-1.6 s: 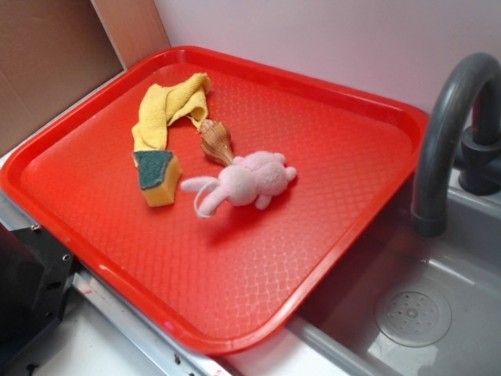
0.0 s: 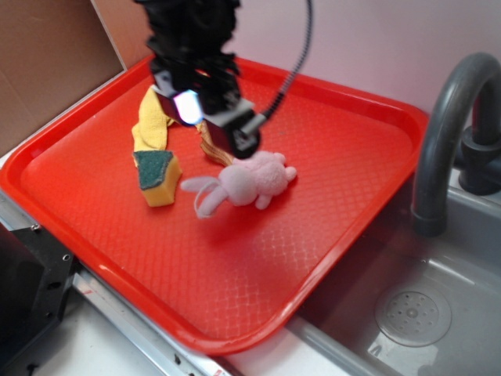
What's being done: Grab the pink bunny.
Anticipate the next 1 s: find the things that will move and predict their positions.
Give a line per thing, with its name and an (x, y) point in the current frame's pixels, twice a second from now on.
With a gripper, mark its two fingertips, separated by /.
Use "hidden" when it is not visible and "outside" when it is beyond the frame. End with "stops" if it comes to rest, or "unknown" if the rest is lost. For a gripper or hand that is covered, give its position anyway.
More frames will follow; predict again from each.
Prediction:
pink plush bunny: (246, 181) (246, 185) (253, 200)
robot's right gripper: (203, 129)/(244, 152) (243, 172)/(285, 199) (258, 203)/(289, 229)

